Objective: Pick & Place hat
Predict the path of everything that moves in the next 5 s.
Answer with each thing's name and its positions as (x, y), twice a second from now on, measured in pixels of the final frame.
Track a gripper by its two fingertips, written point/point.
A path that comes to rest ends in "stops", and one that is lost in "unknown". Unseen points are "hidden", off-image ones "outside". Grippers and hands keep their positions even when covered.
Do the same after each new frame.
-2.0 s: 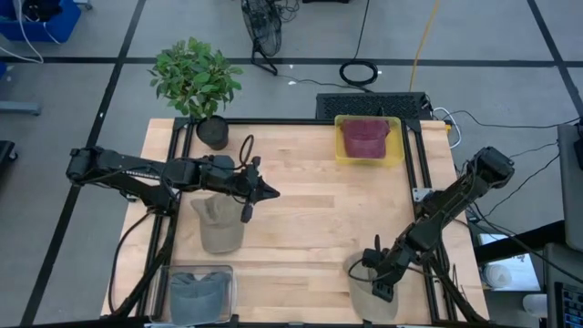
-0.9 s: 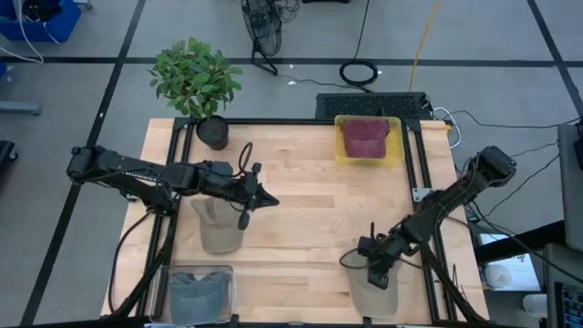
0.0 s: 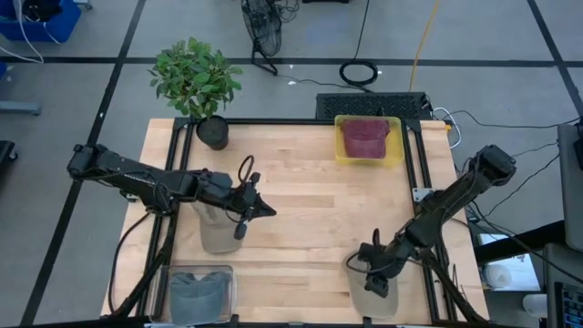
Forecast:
khaki baseball cap: (372, 283) (374, 285) (373, 270) (367, 240) (363, 231) (363, 229) (362, 223) (361, 216) (361, 208) (362, 185) (363, 157)
robot's right gripper: (367, 290)/(369, 282) (370, 295)/(373, 286) (366, 270)/(369, 261) (358, 238)/(361, 228) (354, 226)/(356, 216) (370, 239)/(369, 228) (371, 239)/(370, 225) (369, 231)/(369, 225) (368, 218)/(368, 217) (370, 173)/(370, 173) (370, 152)/(370, 152)

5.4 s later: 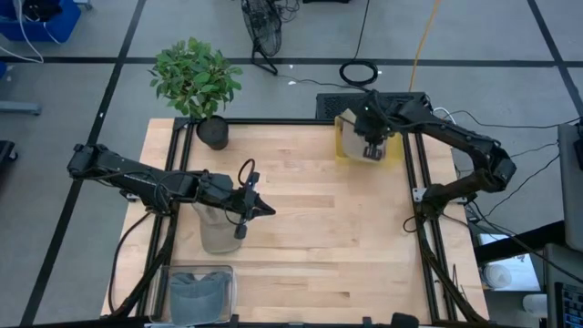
robot's right gripper: (368, 138)/(368, 137) (373, 138)/(373, 137) (366, 134)/(367, 130) (361, 124)/(366, 116) (358, 135)/(362, 132) (361, 150)/(361, 149) (363, 138)/(363, 138) (355, 146)/(356, 146) stops

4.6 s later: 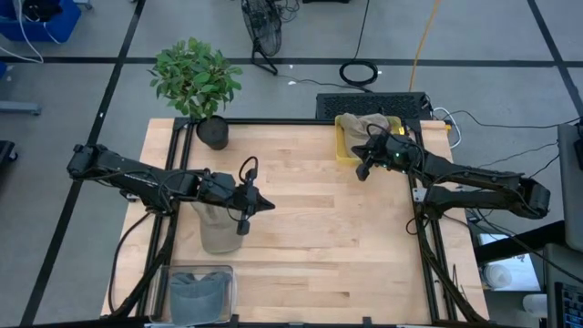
robot's left gripper: (276, 207)/(276, 208) (276, 207)/(276, 208) (276, 207)/(276, 208) (276, 207)/(275, 208) (273, 215)/(273, 215) (273, 217)/(273, 217) (271, 222)/(271, 223) (267, 231)/(267, 231) (269, 225)/(269, 225) (253, 211)/(253, 212) (214, 218)/(215, 225)

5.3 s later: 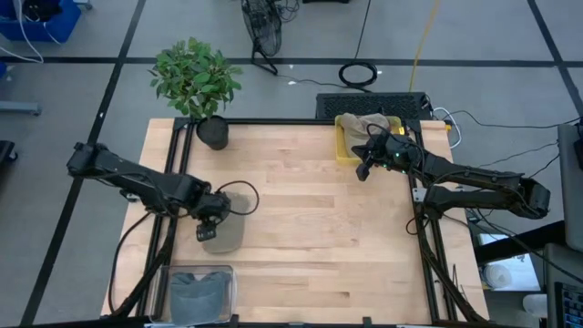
khaki baseball cap: (220, 221) (222, 220) (223, 219) (223, 219) (223, 219) (223, 219) (223, 219) (223, 219) (225, 214) (226, 210) (242, 203)
robot's left gripper: (207, 211)/(209, 227) (211, 205)/(214, 219) (211, 207)/(214, 221) (211, 204)/(215, 221) (210, 208)/(213, 223) (210, 207)/(213, 223) (210, 207)/(213, 223) (210, 207)/(213, 223) (210, 205)/(214, 220) (214, 208)/(215, 215) (230, 205)/(230, 206)

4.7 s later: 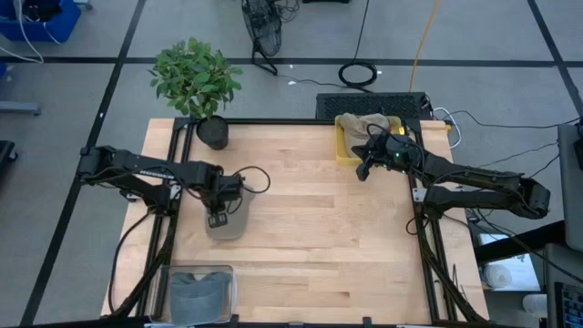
khaki baseball cap: (227, 209) (253, 199) (281, 198) (317, 197) (323, 202) stops
robot's left gripper: (217, 209)/(218, 210) (239, 201)/(239, 201) (280, 197)/(280, 197) (314, 197)/(314, 197) (322, 197)/(322, 197) (323, 192)/(323, 199) (322, 191)/(322, 198) (313, 196)/(313, 198) (305, 188)/(305, 189) (299, 195)/(299, 196) (297, 200)/(297, 201)

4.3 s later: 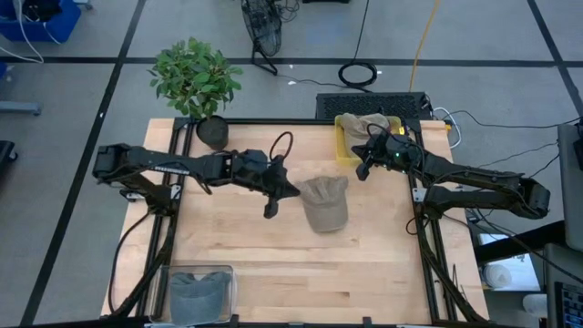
khaki baseball cap: (323, 202) (323, 202) (323, 202) (323, 202) (323, 202) (323, 202) (322, 202) (325, 197) (344, 167) (366, 149) (366, 141)
robot's left gripper: (300, 193)/(300, 194) (299, 196)/(299, 197) (297, 198)/(296, 200) (294, 200)/(294, 201) (290, 192)/(289, 193) stops
robot's right gripper: (352, 148)/(352, 147) (352, 148)/(352, 147) (351, 144)/(351, 144) (336, 182)/(336, 182) (328, 203)/(327, 192) (325, 204)/(324, 193) (324, 205)/(324, 196) (326, 201)/(326, 200) (341, 175)/(341, 175) (367, 154)/(367, 154) (364, 145)/(364, 145)

